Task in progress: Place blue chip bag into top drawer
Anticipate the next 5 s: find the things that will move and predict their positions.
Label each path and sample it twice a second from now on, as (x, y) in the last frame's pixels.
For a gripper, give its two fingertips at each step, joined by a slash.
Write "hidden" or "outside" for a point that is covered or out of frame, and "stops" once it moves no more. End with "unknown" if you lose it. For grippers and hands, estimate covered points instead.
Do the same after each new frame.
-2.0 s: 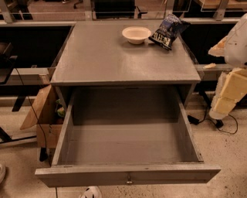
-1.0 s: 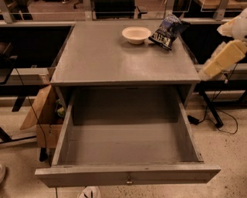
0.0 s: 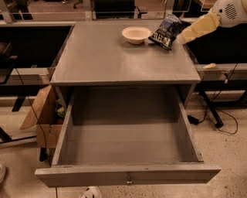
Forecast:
robot gripper with yellow fingers: (179, 40)/(201, 21) (175, 36)/(196, 21) (171, 31)/(191, 21) (172, 28)/(188, 21) (176, 24)/(184, 18) (174, 23)/(184, 18) (171, 19)/(182, 17) (165, 15)/(177, 15) (158, 14)/(172, 14) (153, 16)/(169, 14) (150, 19)/(166, 15)

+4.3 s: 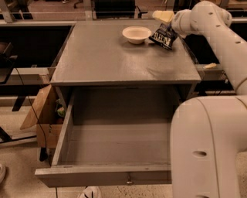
blue chip bag: (169, 31) (168, 31) (161, 31) (160, 31) (165, 29) (176, 26) (191, 23) (185, 24) (188, 29) (191, 35) (195, 47)
robot gripper with yellow fingers: (154, 15)/(169, 14) (151, 18)/(167, 15) (153, 22)/(164, 18) (156, 25)/(163, 22) (163, 26)/(168, 23) (175, 24)/(179, 21) (190, 20)/(194, 18) (185, 22)/(189, 19) (187, 27)/(191, 24) (191, 35)/(195, 32) (196, 47)/(199, 44)

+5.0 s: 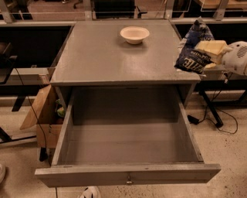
blue chip bag: (195, 47) (194, 57) (189, 64) (179, 78) (162, 107) (146, 125) (143, 125) (134, 119) (128, 114) (127, 116) (126, 117)
robot gripper with yellow fingers: (196, 47)/(199, 44) (195, 56)/(199, 53) (191, 63)/(194, 59) (181, 75)/(184, 72) (163, 102)/(166, 99) (145, 121)/(147, 117) (141, 120)/(144, 116) (133, 114)/(135, 110) (126, 109)/(129, 106) (118, 111)/(126, 105) (109, 113)/(124, 104)

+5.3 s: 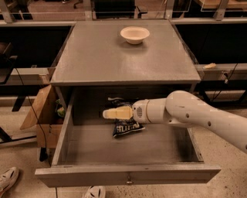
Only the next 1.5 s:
robot gripper with yellow fingers: (104, 114)/(122, 103) (115, 110)/(133, 101) (127, 106)/(143, 100) (135, 104)/(151, 99)

